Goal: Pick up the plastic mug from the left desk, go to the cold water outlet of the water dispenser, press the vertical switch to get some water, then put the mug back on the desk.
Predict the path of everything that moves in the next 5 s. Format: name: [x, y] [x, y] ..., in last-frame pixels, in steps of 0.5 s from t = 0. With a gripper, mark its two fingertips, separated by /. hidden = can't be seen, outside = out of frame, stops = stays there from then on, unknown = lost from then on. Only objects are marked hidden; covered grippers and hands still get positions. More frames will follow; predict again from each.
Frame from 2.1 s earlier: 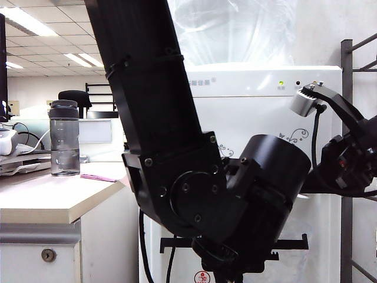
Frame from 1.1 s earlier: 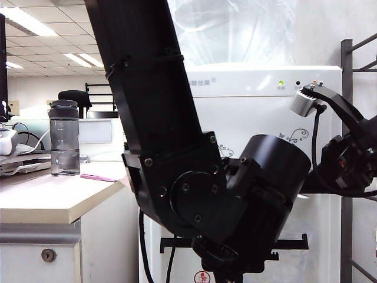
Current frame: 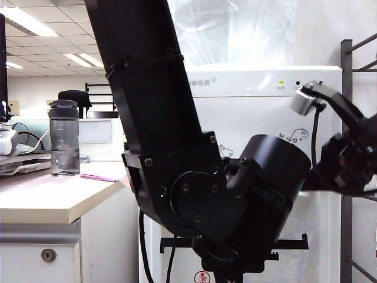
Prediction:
clear plastic mug: [276, 259] [276, 261] [273, 266] [275, 267] [280, 264] [284, 264] [297, 261] [312, 251] [337, 237] [349, 185] [350, 135]
robot's left gripper: [231, 249]/[233, 249] [232, 248]/[233, 248] [228, 256]/[230, 256] [233, 262]/[235, 262] [234, 256]/[235, 256] [237, 257]/[239, 258] [254, 256]/[256, 257] [263, 244]/[265, 244] [286, 225]/[288, 225] [310, 168]/[312, 168] [300, 127]/[302, 127]
robot's right gripper: [293, 189]/[293, 189] [297, 138]/[297, 138] [299, 133]/[299, 133] [299, 130]/[299, 130] [298, 123]/[298, 123] [294, 112]/[294, 112] [294, 111]/[294, 111] [303, 110]/[303, 110] [314, 105]/[314, 105] [314, 101]/[314, 101] outside

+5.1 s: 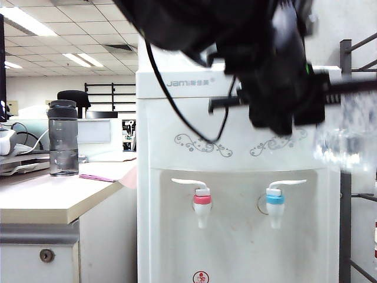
clear plastic mug: [349, 127] [345, 99] [320, 53] [281, 15] [238, 1] [186, 3] [97, 13] [66, 94] [71, 149] [57, 163] [44, 166]
robot's left gripper: [297, 119]/[299, 119] [292, 94]/[294, 94] [263, 47]/[265, 46] [230, 10]/[232, 10] outside outside [63, 3]/[65, 3] [34, 113]/[36, 113] [35, 147]/[37, 147] [19, 170]/[21, 169] outside

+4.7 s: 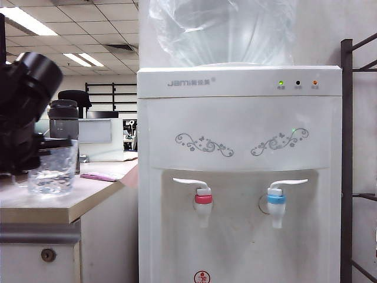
clear plastic mug: [51, 167] [39, 165] [37, 165] [45, 166] [53, 167] [50, 168] stops
robot's left gripper: [11, 170]/[13, 170] outside outside [10, 168]/[12, 167] [5, 174]/[22, 173] outside/[16, 178] [4, 162]/[19, 163] [2, 166]/[17, 167] [20, 118]/[21, 118] [31, 28]/[32, 28] outside/[0, 31]

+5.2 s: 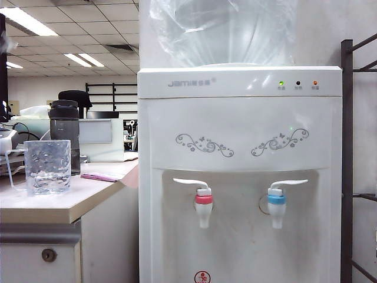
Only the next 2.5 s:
robot's left gripper: [1, 47]/[2, 47] outside outside stops

